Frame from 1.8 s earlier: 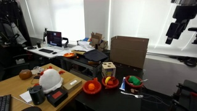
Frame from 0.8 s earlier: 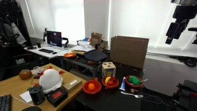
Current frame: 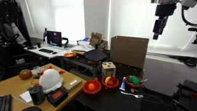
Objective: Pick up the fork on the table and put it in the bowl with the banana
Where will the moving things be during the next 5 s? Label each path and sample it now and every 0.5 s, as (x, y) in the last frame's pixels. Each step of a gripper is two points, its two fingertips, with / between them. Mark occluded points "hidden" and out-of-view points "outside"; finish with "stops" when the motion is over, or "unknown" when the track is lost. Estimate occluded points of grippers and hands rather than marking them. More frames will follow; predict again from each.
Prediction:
gripper: (158, 35)/(154, 39) (142, 40)/(141, 44) (138, 50)/(138, 54) (138, 59)/(140, 63) (137, 66)/(138, 72) (139, 71)/(138, 78) (140, 81)/(140, 89) (136, 80)/(135, 87) (134, 79)/(130, 85) (132, 83)/(128, 89) (133, 88)/(131, 94)

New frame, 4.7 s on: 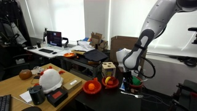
silver fork: (132, 95) (132, 95) (132, 95) (132, 95) (132, 95) (132, 95) (132, 95) (132, 95) (131, 94) (130, 91) (125, 85)
gripper: (132, 84)/(129, 91) (134, 89)/(133, 96) (133, 89)/(133, 96) (132, 86)/(132, 93) (131, 88)/(132, 95) (131, 91)/(131, 98) (131, 92)/(132, 97) (131, 93)/(131, 94) (129, 94)/(128, 95) (128, 90)/(128, 91) (123, 85)/(123, 85)

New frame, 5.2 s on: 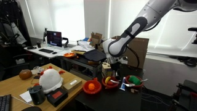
silver fork: (123, 83) (119, 79) (113, 73) (110, 74) (108, 75) (109, 77) (109, 79) (109, 81) stops
gripper: (121, 83)/(121, 83) (117, 78)/(117, 79) (111, 72)/(111, 73) (109, 73)/(109, 74) (106, 73)/(106, 74) (108, 76)/(107, 77) (109, 77)/(108, 78) (108, 72)/(106, 77) (110, 67)/(108, 72) (116, 62)/(115, 68) (119, 52)/(117, 57)

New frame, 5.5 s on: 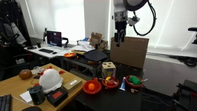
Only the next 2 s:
gripper: (122, 42)/(118, 47) (125, 35)/(121, 40) (124, 26)/(121, 30) stops

